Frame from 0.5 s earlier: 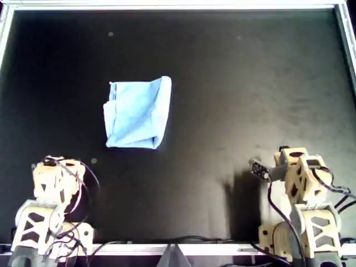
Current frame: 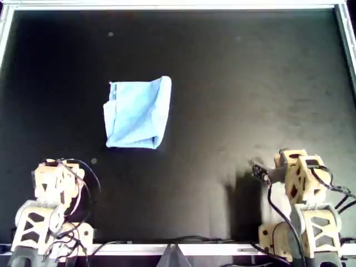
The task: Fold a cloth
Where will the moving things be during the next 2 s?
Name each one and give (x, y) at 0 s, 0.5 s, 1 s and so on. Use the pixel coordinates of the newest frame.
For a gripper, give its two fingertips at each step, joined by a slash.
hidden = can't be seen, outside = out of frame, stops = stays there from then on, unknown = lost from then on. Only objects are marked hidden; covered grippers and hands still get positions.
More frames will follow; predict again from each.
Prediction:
right gripper: (281, 170)/(278, 170) (281, 180)/(278, 180) (281, 190)/(278, 190) stops

